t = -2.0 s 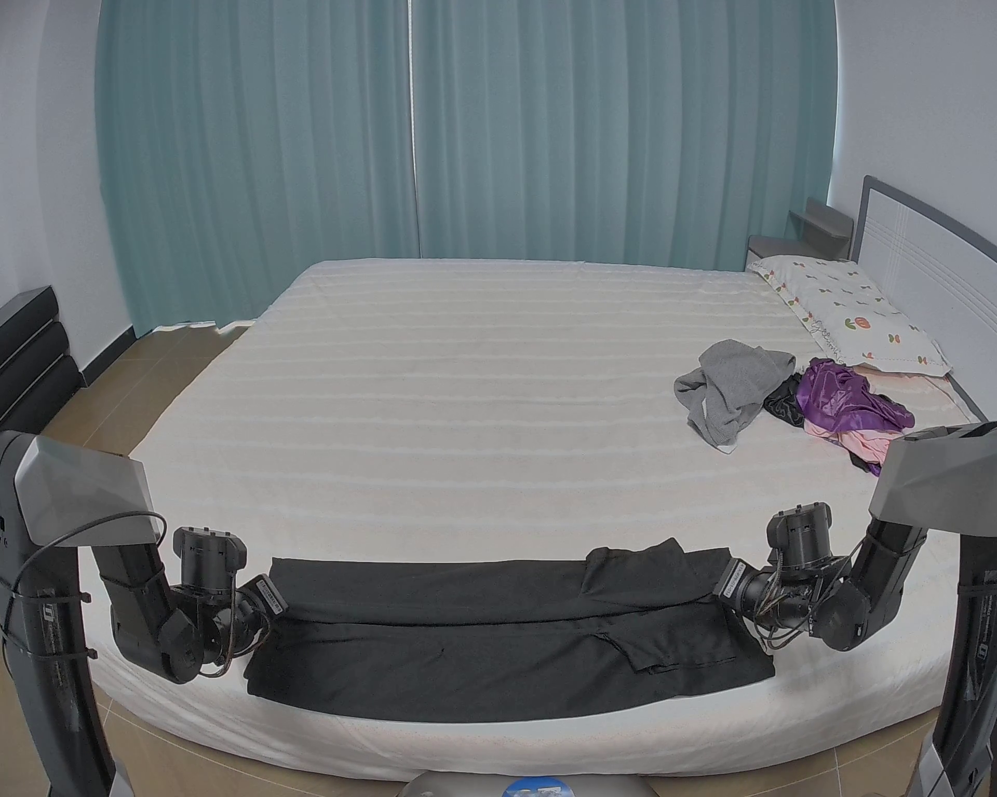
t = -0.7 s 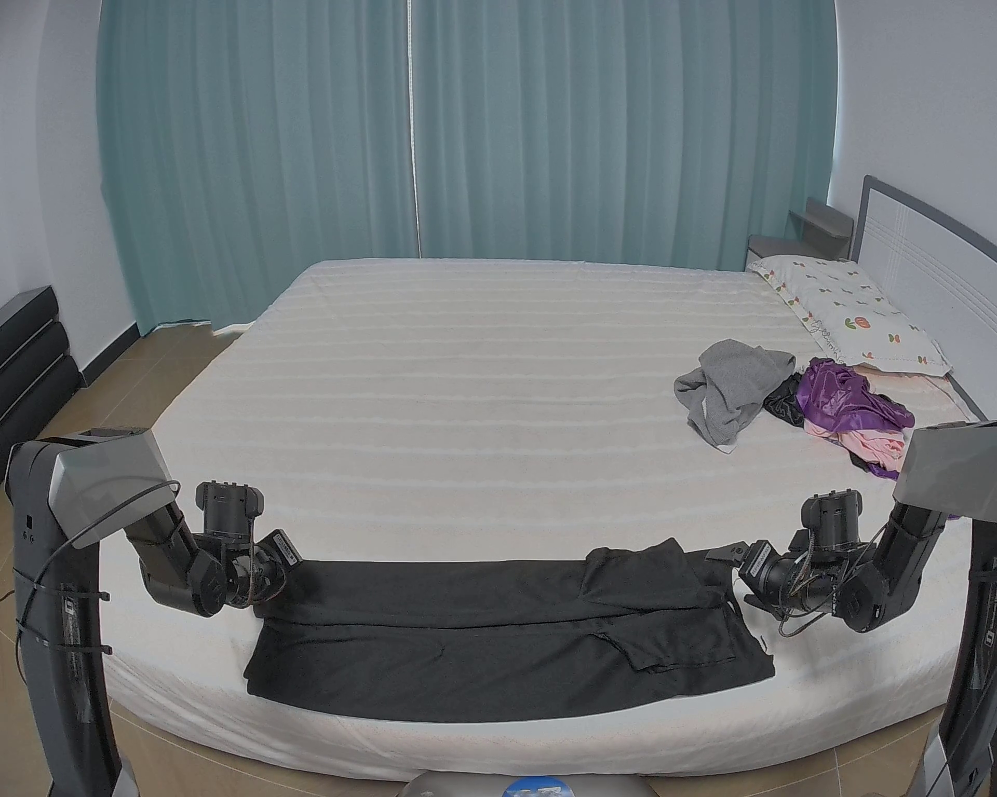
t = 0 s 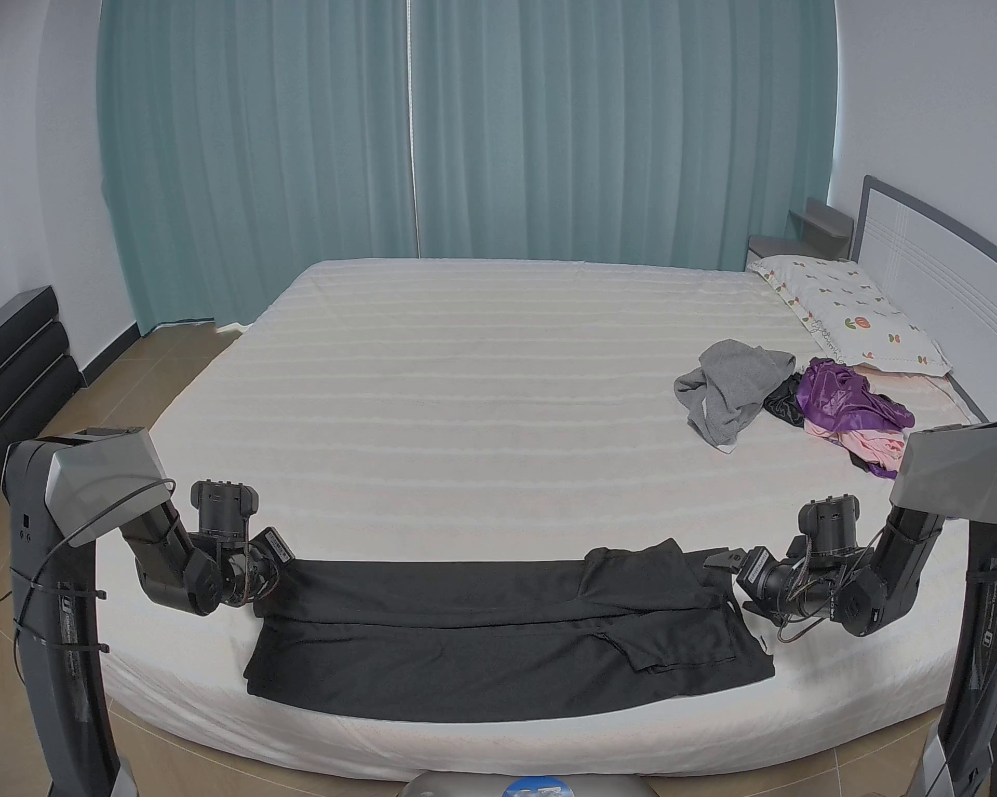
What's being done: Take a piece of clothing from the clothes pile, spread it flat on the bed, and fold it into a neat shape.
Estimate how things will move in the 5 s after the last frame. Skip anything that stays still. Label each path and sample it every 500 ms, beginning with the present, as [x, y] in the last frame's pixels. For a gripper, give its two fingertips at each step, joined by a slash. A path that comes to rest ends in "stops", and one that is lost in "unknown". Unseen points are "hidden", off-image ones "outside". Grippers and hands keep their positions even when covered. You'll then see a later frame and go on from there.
black garment: [506, 635] [506, 635] [506, 635] [506, 635] [506, 635] [506, 621] [503, 608] [485, 606] [460, 605] [422, 608] [391, 611]
robot's left gripper: [261, 568]/[284, 551] [255, 593]/[305, 565] [260, 607]/[316, 594] [278, 621]/[310, 615] [292, 607]/[296, 606] [293, 598]/[297, 597] [297, 593]/[301, 592] [306, 568]/[310, 567] [338, 560]/[343, 559] [389, 546]/[394, 545] [435, 549]/[442, 548]

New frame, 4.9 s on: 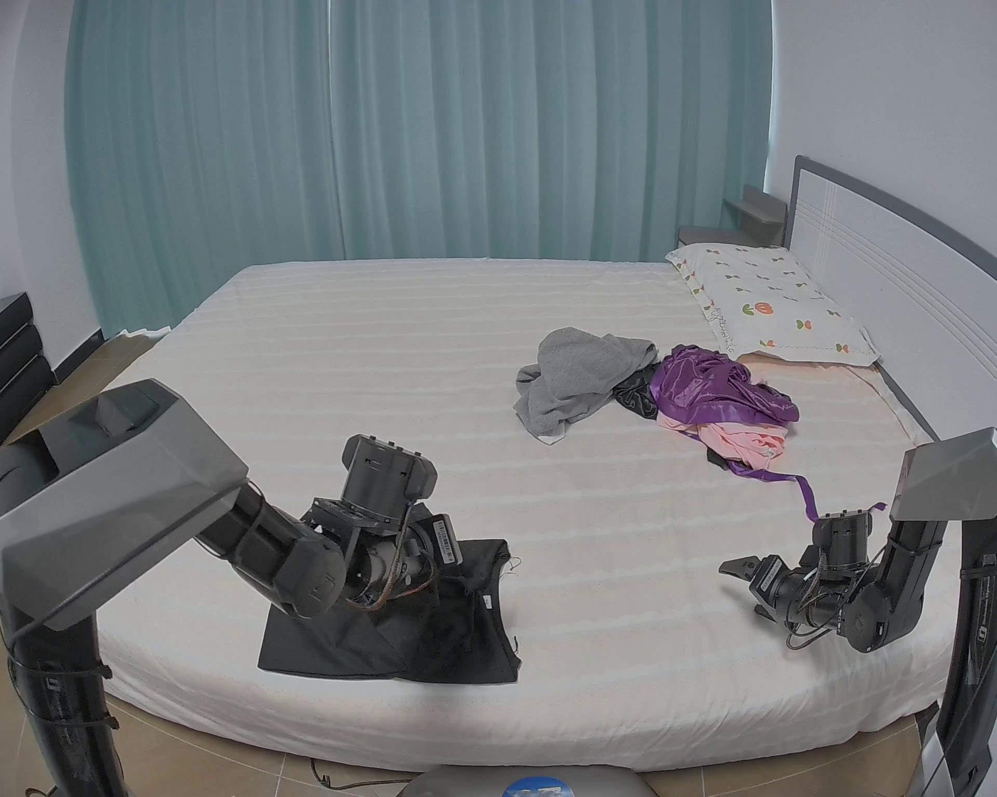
black garment: [393, 610] [388, 615] [387, 614] [394, 611] [450, 614] [518, 616] [546, 622] [556, 624] stops
robot's left gripper: [428, 546]/[433, 545] [409, 569]/[484, 551] [348, 577]/[415, 542] [323, 607]/[374, 557] [307, 618]/[352, 567] [306, 627]/[352, 577] [307, 630]/[353, 581] stops
robot's right gripper: [723, 569]/[757, 608] [721, 571]/[756, 609] [721, 572]/[756, 610] [721, 572]/[756, 610] [721, 571]/[757, 608] [683, 574]/[730, 606] [599, 604]/[668, 616] [572, 623]/[645, 621] [645, 628]/[716, 622] [686, 612]/[752, 614] [659, 613]/[711, 617]

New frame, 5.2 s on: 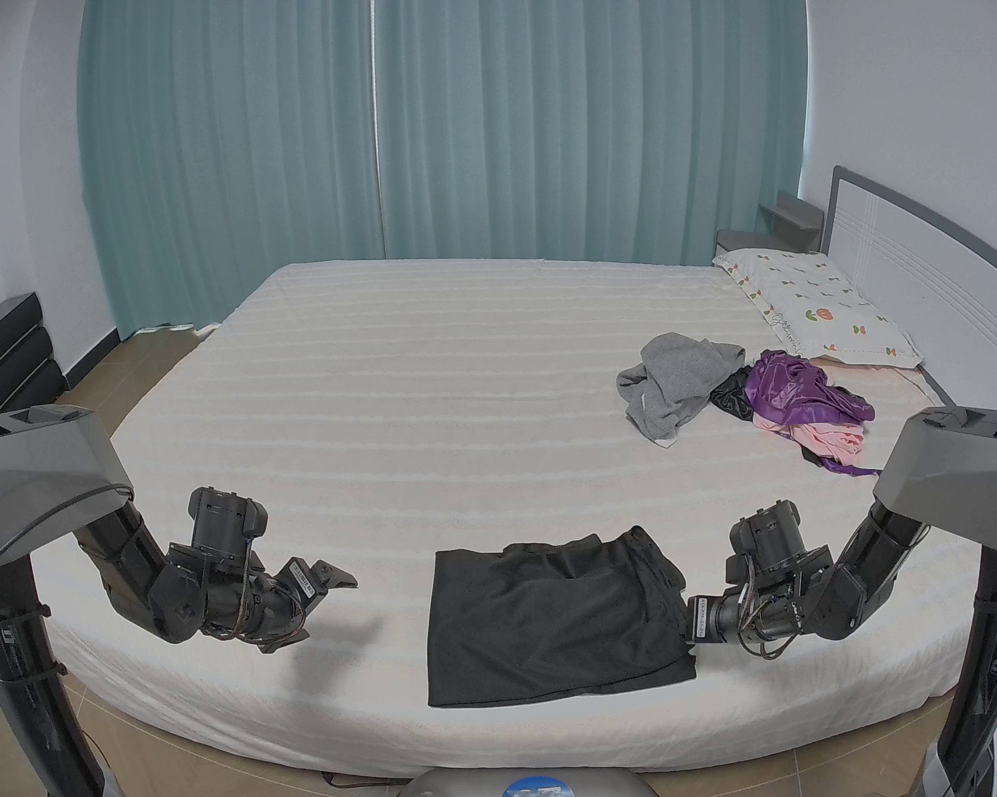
robot's left gripper: [307, 633]/[354, 585] [307, 634]/[354, 585] [306, 633]/[353, 585] [305, 634]/[353, 587] [310, 630]/[357, 585] [315, 625]/[362, 580] [374, 557]/[427, 515] [426, 559]/[484, 526] [441, 560]/[473, 542] [442, 546]/[445, 544] [435, 547]/[438, 545]
robot's right gripper: [683, 627]/[691, 627] [705, 645]/[709, 645] [654, 564]/[711, 585] [623, 515]/[672, 544] [656, 528]/[658, 530] [677, 530]/[679, 531] [674, 534]/[677, 536] [665, 535]/[667, 536] stops

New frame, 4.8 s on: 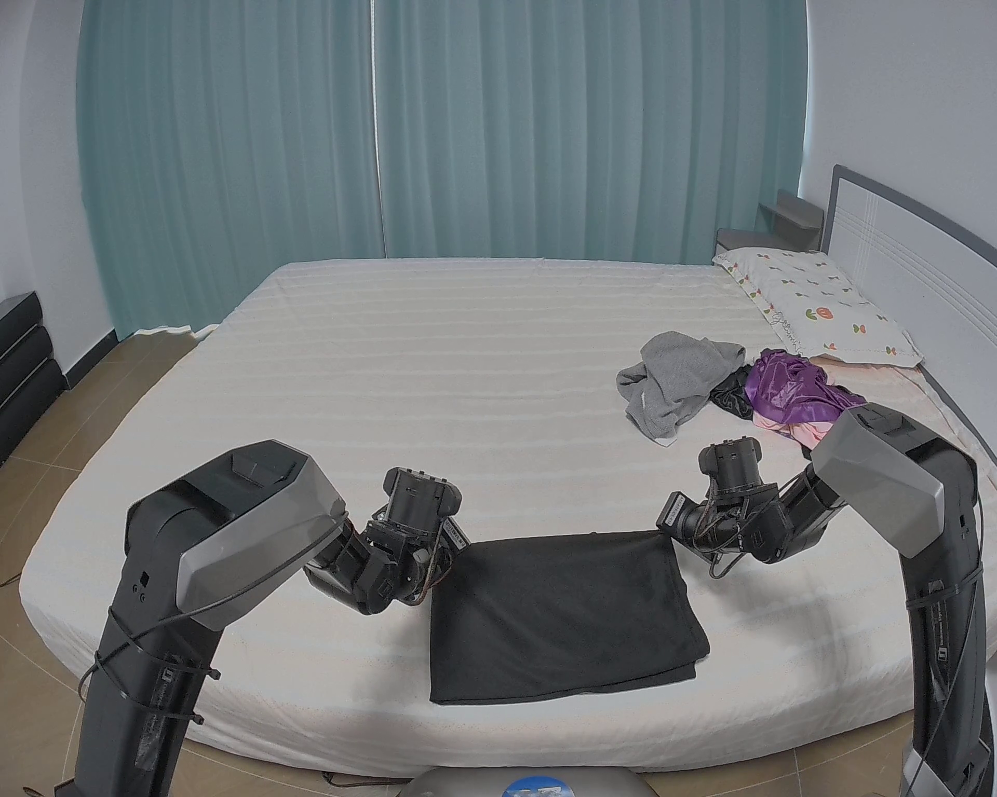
robot's left gripper: [434, 545]/[437, 543] [414, 561]/[460, 529] [397, 560]/[446, 515] [377, 548]/[420, 498] [376, 547]/[419, 497] [376, 547]/[419, 497] [377, 547]/[420, 496] [378, 547]/[421, 497] stops
robot's right gripper: [664, 529]/[666, 531] [639, 513]/[683, 545] [659, 576]/[705, 608] [667, 622]/[714, 640] [700, 644]/[703, 645] [700, 647]/[714, 651] [667, 561]/[713, 585] [648, 533]/[681, 553] [668, 537]/[671, 539] [673, 536]/[676, 537] [660, 512]/[697, 550]

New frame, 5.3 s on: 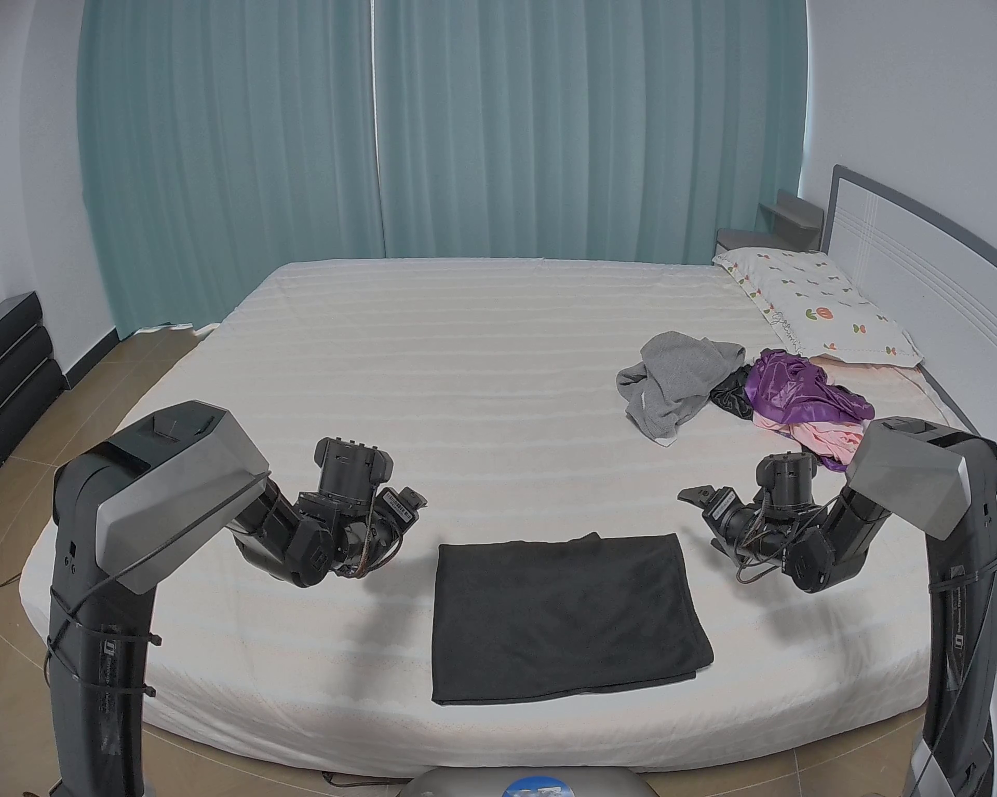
black garment: [565, 620] [564, 603] [548, 598] [519, 604] [506, 607] [506, 607] [506, 607] [506, 607] [509, 607] stops
robot's left gripper: [376, 553]/[422, 504] [377, 552]/[422, 503] [379, 549]/[423, 499] [369, 543]/[415, 492] [348, 577]/[404, 541] [358, 603]/[419, 573] [365, 609]/[428, 584] [395, 597]/[402, 594] stops

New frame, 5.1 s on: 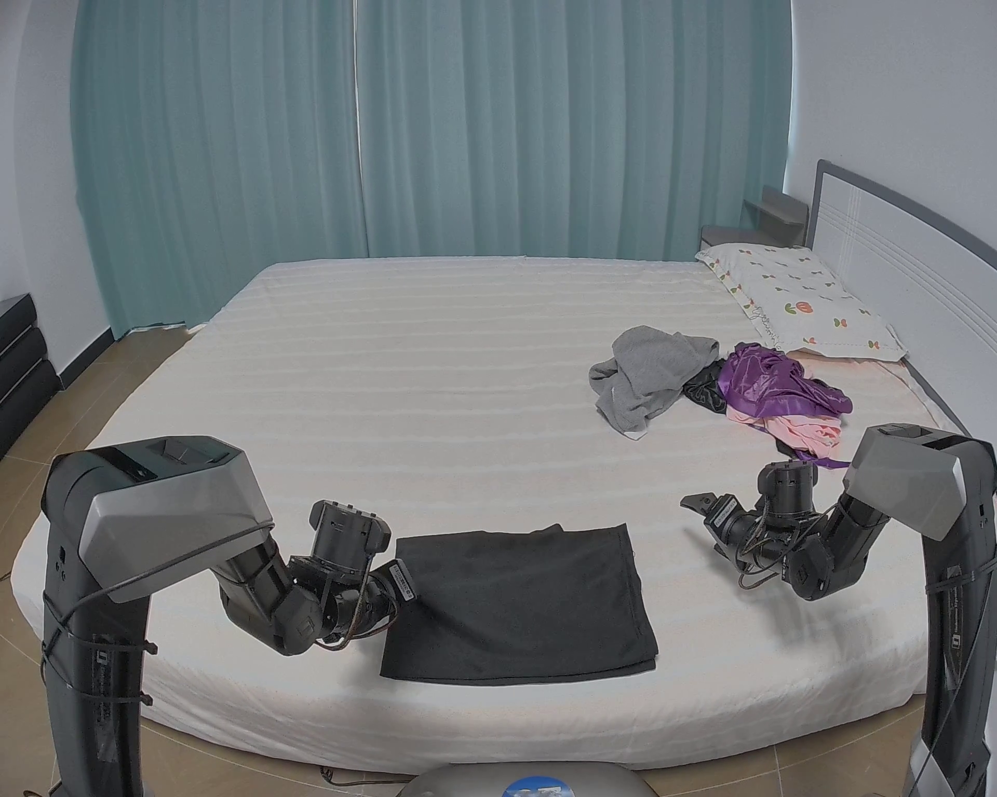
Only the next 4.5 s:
robot's left gripper: [394, 593]/[398, 591] [392, 592]/[396, 589] [387, 593]/[391, 591] [384, 595]/[388, 593] [385, 599]/[389, 597] [385, 600]/[390, 597] [359, 614]/[416, 579] [351, 609]/[407, 572] [336, 600]/[388, 555] [252, 538]/[308, 484]
robot's right gripper: [684, 504]/[716, 547] [684, 504]/[716, 547] [684, 504]/[716, 547] [685, 504]/[717, 547] [685, 504]/[717, 547] [684, 504]/[717, 547] [684, 506]/[717, 548] [684, 505]/[717, 548] [694, 505]/[729, 549] [757, 472]/[795, 519]

